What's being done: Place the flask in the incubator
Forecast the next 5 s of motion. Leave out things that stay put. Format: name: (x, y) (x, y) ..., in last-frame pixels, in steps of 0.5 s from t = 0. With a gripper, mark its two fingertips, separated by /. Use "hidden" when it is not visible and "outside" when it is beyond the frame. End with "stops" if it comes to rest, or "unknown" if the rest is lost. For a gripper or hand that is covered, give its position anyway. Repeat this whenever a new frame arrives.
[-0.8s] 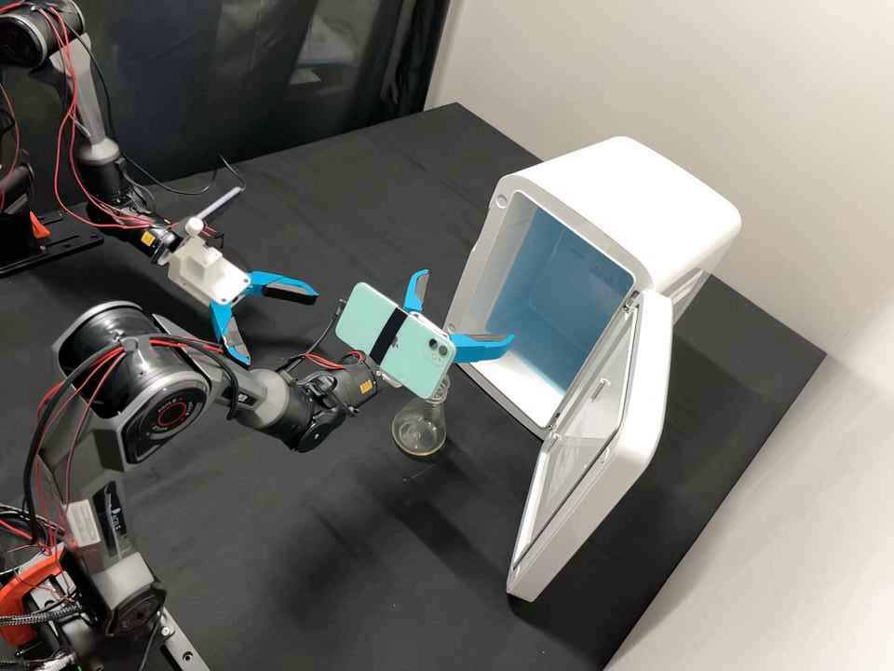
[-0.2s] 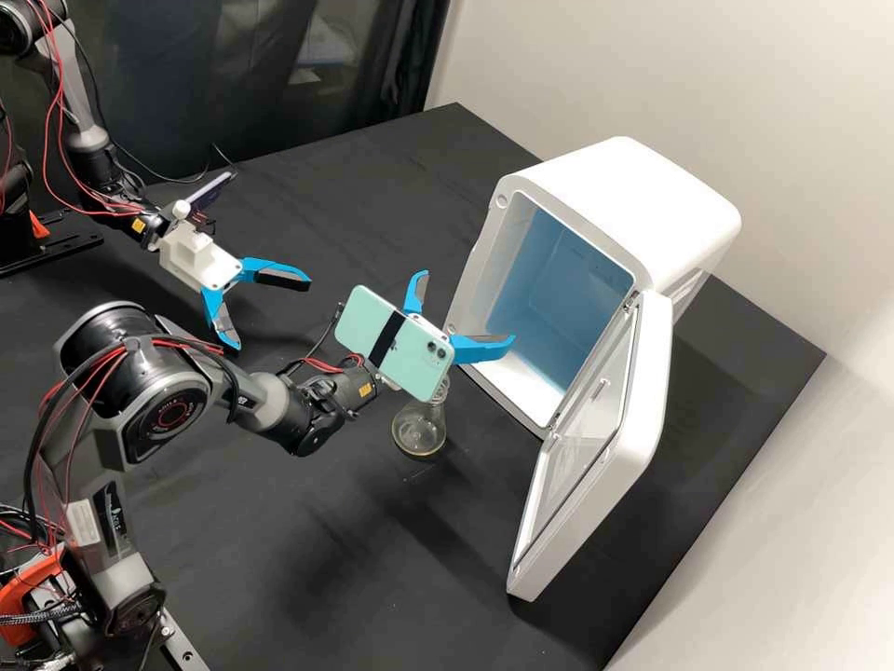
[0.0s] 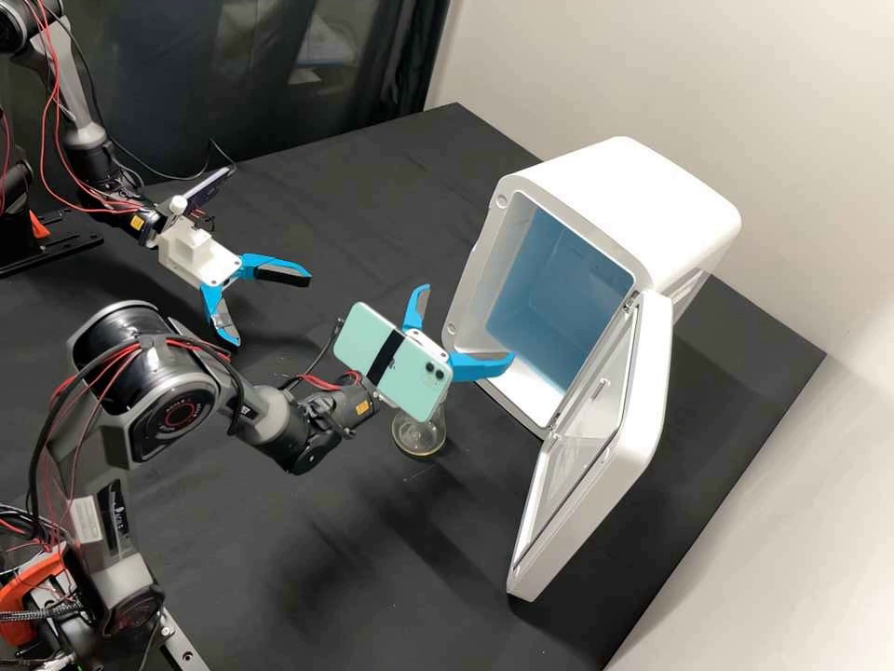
right gripper: (427, 285)/(514, 354) (420, 324)/(504, 401) (399, 329)/(484, 400) (377, 335)/(464, 399) (356, 340)/(444, 399) (379, 343)/(464, 405) (402, 346)/(483, 411) (411, 351)/(489, 418) (408, 358)/(485, 425) (411, 359)/(483, 422) (417, 365)/(476, 416)

